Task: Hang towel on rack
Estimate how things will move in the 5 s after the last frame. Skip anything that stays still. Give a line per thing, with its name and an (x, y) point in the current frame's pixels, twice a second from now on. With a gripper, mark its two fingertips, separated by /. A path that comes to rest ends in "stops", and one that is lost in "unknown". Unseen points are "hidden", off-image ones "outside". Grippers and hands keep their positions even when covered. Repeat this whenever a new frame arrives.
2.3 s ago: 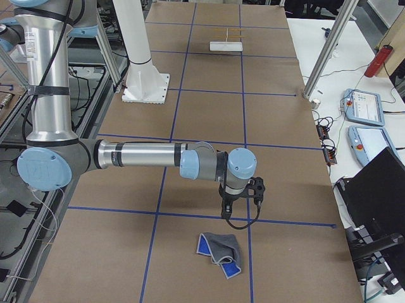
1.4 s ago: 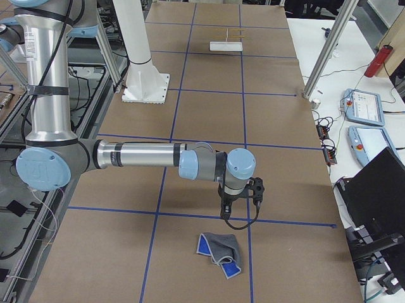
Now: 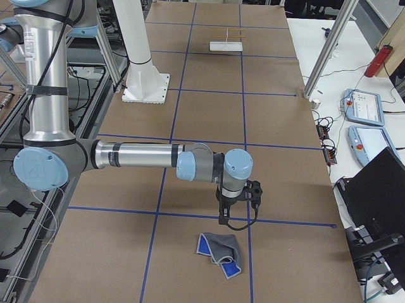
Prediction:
grey and blue towel: (221, 252) (221, 252) (221, 252) (221, 252) (221, 252) (221, 252) (240, 223) (262, 189) (260, 145) (240, 94) (232, 82)
robot's left gripper: outside outside outside outside outside outside outside outside (248, 2)/(253, 5) (246, 20)/(253, 22) (243, 37)/(250, 38)
robot's right gripper: (223, 198)/(222, 220) (235, 222)/(238, 245) (242, 240)/(243, 264) (235, 240)/(235, 263) (232, 242)/(231, 264) (232, 246)/(232, 256) (240, 234)/(240, 234) (271, 195)/(271, 195) (275, 119)/(275, 119) (245, 77)/(246, 77) (227, 64)/(228, 64)

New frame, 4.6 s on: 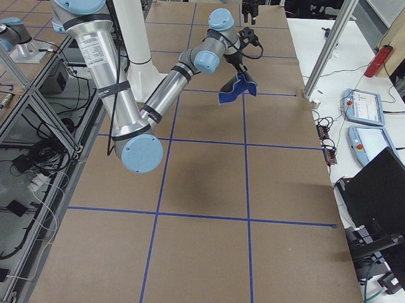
grey and blue towel: (237, 87) (231, 81) (225, 74) (223, 72) (221, 70) (220, 69) (219, 68) (221, 68) (222, 69) (227, 63) (236, 49)
robot's left gripper: (246, 23)/(253, 25) (242, 40)/(249, 41) (239, 56)/(246, 56) (233, 67)/(239, 67) (229, 70)/(236, 70) (229, 70)/(236, 70) (230, 72)/(237, 72) (233, 74)/(237, 74) (237, 73)/(237, 73) (244, 66)/(245, 66) (251, 52)/(252, 52)
robot's right gripper: (241, 74)/(242, 74) (227, 63)/(227, 63) (224, 59)/(224, 59) (224, 58)/(224, 59) (223, 57)/(224, 57) (221, 55)/(221, 56) (220, 55)/(220, 55) (220, 54)/(220, 54) (220, 54)/(220, 54) (213, 59)/(216, 62) (211, 72)/(217, 81)

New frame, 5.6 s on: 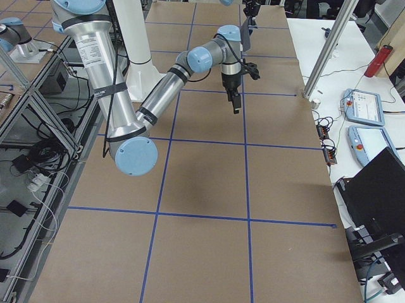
grey and blue towel: (246, 33) (243, 30) (238, 29) (234, 30) stops
robot's left gripper: (252, 24)/(252, 24) (249, 20)/(249, 20) (242, 23)/(242, 23) (236, 22)/(236, 22) (233, 21)/(233, 21) (234, 19)/(235, 20) (233, 12)/(236, 14) (235, 6)/(236, 9) outside outside outside
robot's right gripper: (233, 105)/(239, 117) (251, 131)/(256, 147) (253, 143)/(259, 160) (251, 148)/(258, 166) (250, 157)/(257, 174) (249, 167)/(255, 184) (249, 174)/(256, 192) (248, 172)/(253, 191) (241, 177)/(244, 197) (240, 184)/(241, 205) (234, 190)/(234, 212)

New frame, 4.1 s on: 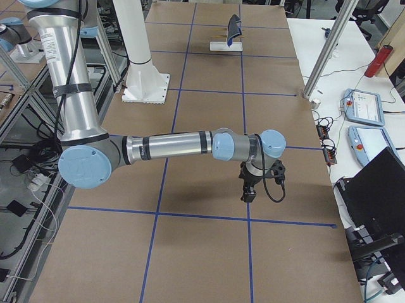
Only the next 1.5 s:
robot's right gripper: (240, 180)/(243, 200) (239, 186)/(240, 207) (233, 192)/(232, 214) (232, 193)/(232, 215)

